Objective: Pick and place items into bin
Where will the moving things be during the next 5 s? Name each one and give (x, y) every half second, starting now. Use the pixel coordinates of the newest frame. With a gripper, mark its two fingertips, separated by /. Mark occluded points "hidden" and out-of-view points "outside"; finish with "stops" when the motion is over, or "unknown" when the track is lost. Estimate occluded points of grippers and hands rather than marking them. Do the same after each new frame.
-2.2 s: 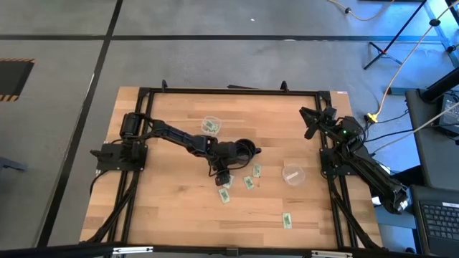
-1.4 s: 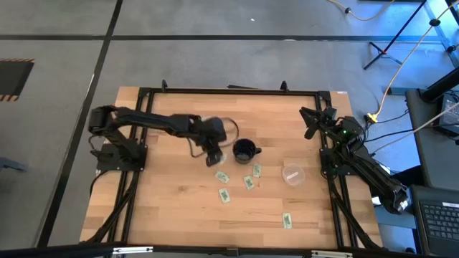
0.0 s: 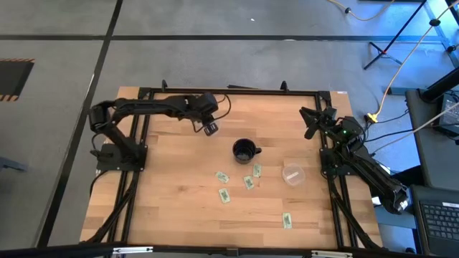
robot's left gripper: (211, 116)/(213, 119) (219, 146)/(218, 151) (221, 170)/(219, 175) (218, 173)/(216, 177) (219, 173)/(218, 176) (219, 177)/(219, 178) (219, 176)/(219, 177) (220, 174)/(219, 178) stops

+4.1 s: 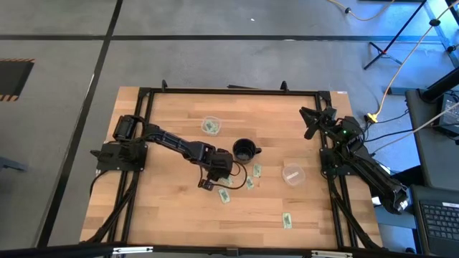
small green and white packet: (226, 180) (225, 181) (224, 183) (222, 176) (221, 170) (217, 162) (214, 133) (212, 127) hidden hidden (211, 127)
robot's left gripper: (220, 174)/(219, 178) (221, 176)/(218, 180) (218, 175)/(216, 179) (215, 172)/(214, 175) (213, 166)/(213, 166) (212, 162)/(212, 162) (208, 128)/(208, 128) (206, 126)/(206, 126) (206, 123)/(207, 126) (220, 155)/(217, 160) (225, 181)/(220, 187)

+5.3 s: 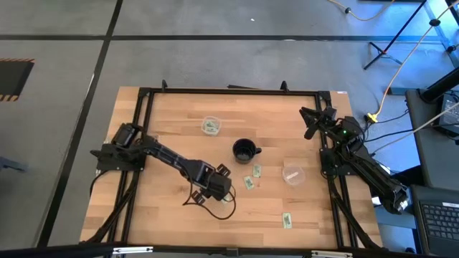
small green and white packet: (223, 196) (223, 196) (224, 196) (225, 195) (226, 195) (225, 191) (214, 179) (212, 176) hidden hidden (212, 176)
robot's left gripper: (220, 185)/(215, 190) (221, 190)/(216, 195) (222, 190)/(217, 194) (222, 190)/(219, 192) (220, 192)/(220, 192) (221, 188)/(221, 188) (217, 171)/(217, 171) (214, 161)/(214, 162) (214, 171)/(211, 178) (212, 176)/(210, 182) (211, 177)/(209, 180)

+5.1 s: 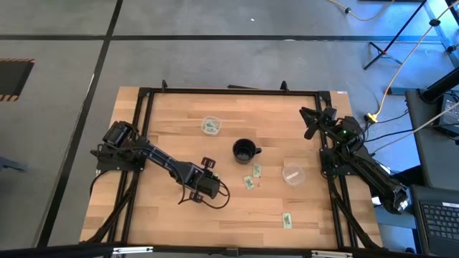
small green and white packet: (212, 176) (212, 176) hidden hidden hidden hidden hidden (212, 127) stops
robot's left gripper: (211, 177)/(210, 179) (209, 175)/(209, 175) (210, 175)/(210, 175) (209, 163)/(209, 163) (209, 129)/(209, 130) (209, 128)/(209, 128) (208, 119)/(208, 124) (197, 114)/(198, 119) (188, 118)/(190, 123) stops
robot's right gripper: (300, 111)/(302, 109) (300, 111)/(302, 109) (300, 111)/(302, 109) (300, 111)/(302, 109) (300, 111)/(302, 109) (300, 111)/(302, 109) (300, 111)/(302, 109) (299, 114)/(300, 111) (294, 122)/(295, 119) (276, 149)/(277, 147) (263, 158)/(265, 156)

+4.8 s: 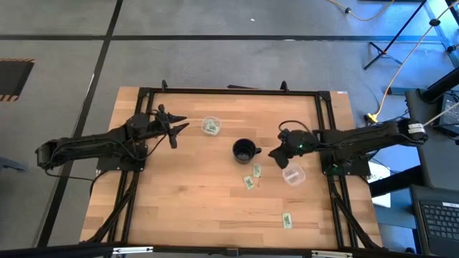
robot's left gripper: (187, 118)/(189, 123) (187, 119)/(189, 124) (187, 120)/(189, 125) (187, 119)/(189, 123) (185, 117)/(187, 121) (178, 113)/(180, 118) stops
robot's right gripper: (268, 155)/(270, 153) (258, 163)/(261, 161) (261, 169)/(263, 166) (260, 167)/(264, 163) (260, 167)/(265, 164) (257, 169)/(261, 166) (259, 171)/(261, 169) (260, 172)/(262, 170) (262, 172)/(262, 171) (261, 170)/(261, 170) (261, 166)/(261, 166)

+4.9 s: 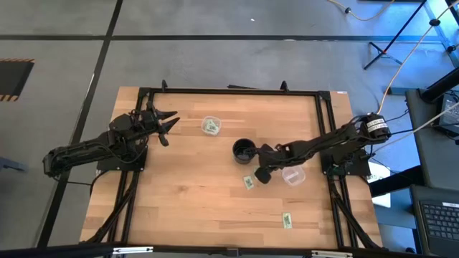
robot's right gripper: (261, 166)/(261, 166) (259, 165)/(259, 165) (258, 169)/(260, 166) (256, 172)/(261, 167) (257, 172)/(262, 168) (259, 170)/(261, 168) (259, 167)/(260, 167) (258, 165)/(259, 165) (256, 172)/(260, 168) stops

